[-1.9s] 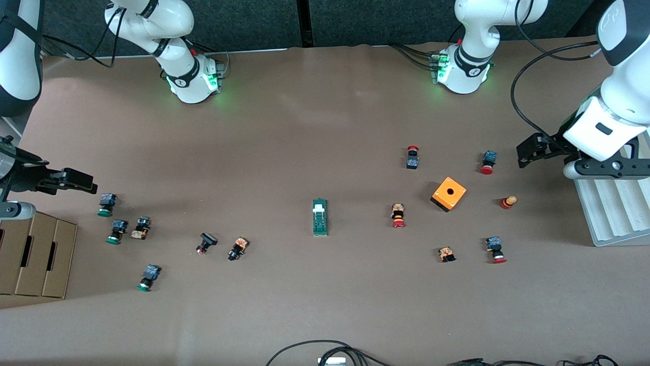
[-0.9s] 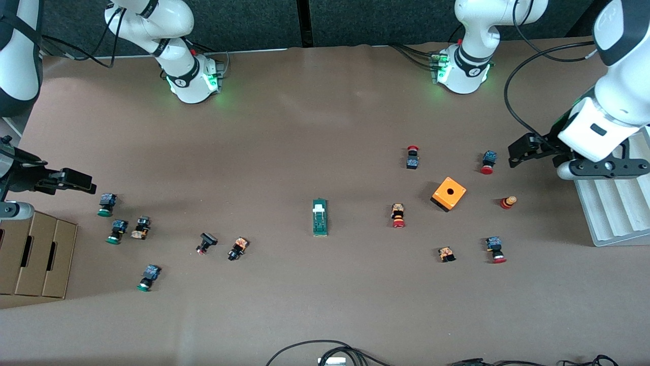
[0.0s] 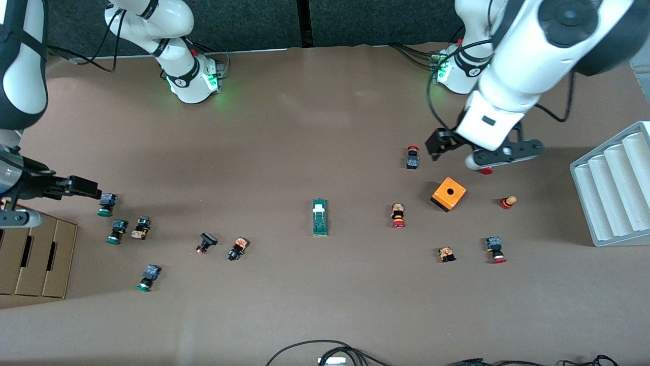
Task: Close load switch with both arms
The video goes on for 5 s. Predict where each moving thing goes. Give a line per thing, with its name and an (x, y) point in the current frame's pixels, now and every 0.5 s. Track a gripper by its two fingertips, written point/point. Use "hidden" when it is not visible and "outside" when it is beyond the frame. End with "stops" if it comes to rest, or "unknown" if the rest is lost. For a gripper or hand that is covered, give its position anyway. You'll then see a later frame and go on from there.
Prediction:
robot's left gripper: (433, 158)/(470, 151) (367, 167)/(402, 157) (323, 181)/(355, 172) (308, 189)/(338, 181) (301, 194)/(329, 187) (303, 202)/(329, 198) (303, 207)/(327, 206) (307, 207)/(330, 206) (310, 207)/(329, 206) stops
robot's right gripper: (63, 197)/(99, 196) (75, 211)/(110, 211) (87, 218)/(120, 213) (91, 219)/(123, 207) (96, 224)/(121, 200) (97, 234)/(114, 202) (127, 240)/(140, 207) (146, 244)/(156, 212) (189, 242)/(199, 210) (231, 241)/(236, 209) (259, 236)/(263, 206)

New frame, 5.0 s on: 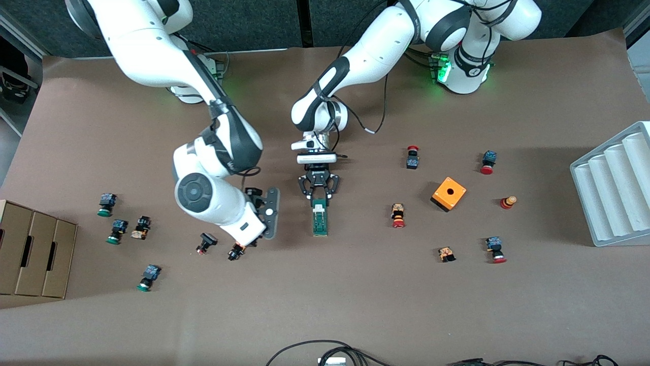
robot's right gripper: (259, 236)/(263, 206) (279, 237)/(283, 208) (294, 232)/(299, 204) (303, 232)/(308, 205) (304, 233)/(310, 207) (314, 227)/(319, 202) stops

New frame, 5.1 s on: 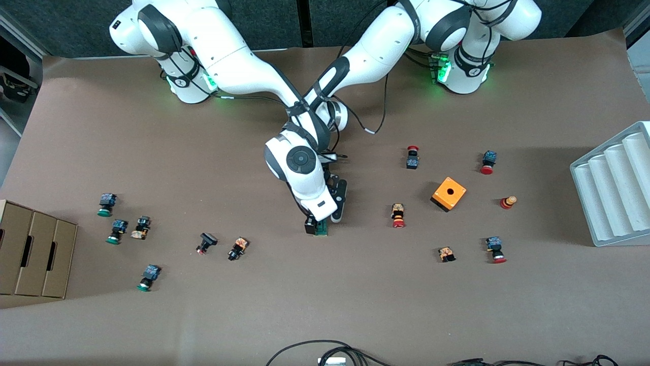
robot's right gripper: (315, 229)/(320, 205) (317, 226)/(321, 206) (318, 225)/(321, 206) (319, 225)/(321, 206) (311, 234)/(314, 215) (310, 235)/(312, 216) (313, 233)/(315, 216) (315, 230)/(316, 217) (318, 230)/(319, 219) stops

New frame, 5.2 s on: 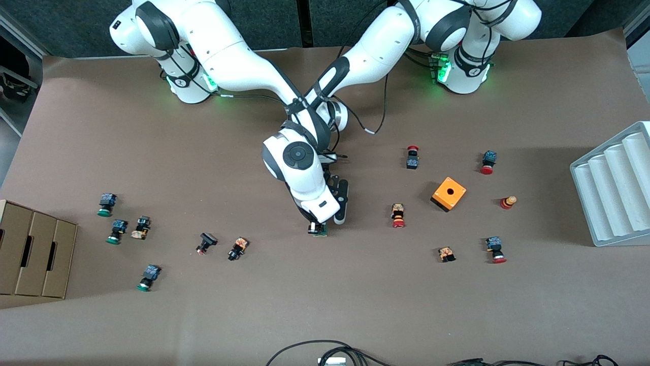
robot's right gripper: (320, 231)/(321, 220) (319, 231)/(320, 221) (319, 233)/(320, 223) (320, 234)/(321, 225) (320, 236)/(321, 226) (320, 237)/(322, 227) (319, 239)/(321, 229) (318, 241)/(320, 231) (319, 242)/(320, 232) (319, 243)/(321, 233) (320, 249)/(325, 226)

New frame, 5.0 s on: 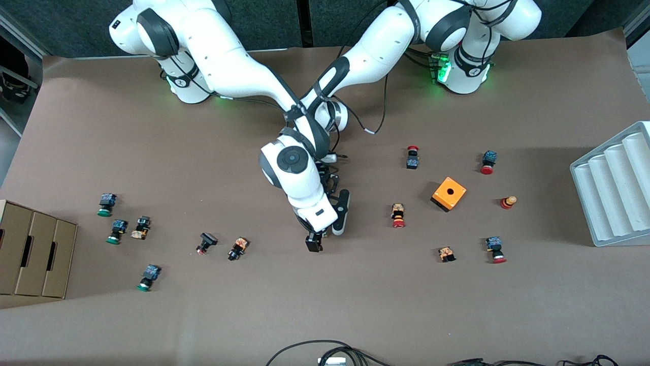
robot's left gripper: (313, 208)/(327, 208) (309, 206)/(331, 205) (307, 204)/(333, 202) (308, 198)/(333, 194) (311, 191)/(335, 189) (324, 189)/(347, 193) (346, 190)/(371, 203) (389, 181)/(419, 199) (458, 178)/(497, 193) (528, 187)/(574, 194) (526, 174)/(569, 173)
robot's right gripper: (320, 249)/(325, 226) (307, 248)/(321, 222) (269, 251)/(293, 225) (225, 249)/(254, 226) (180, 246)/(209, 228) (99, 236)/(135, 221) (58, 234)/(96, 223) (61, 226)/(99, 226) (54, 215)/(89, 218) (57, 195)/(92, 199) (56, 185)/(91, 189)

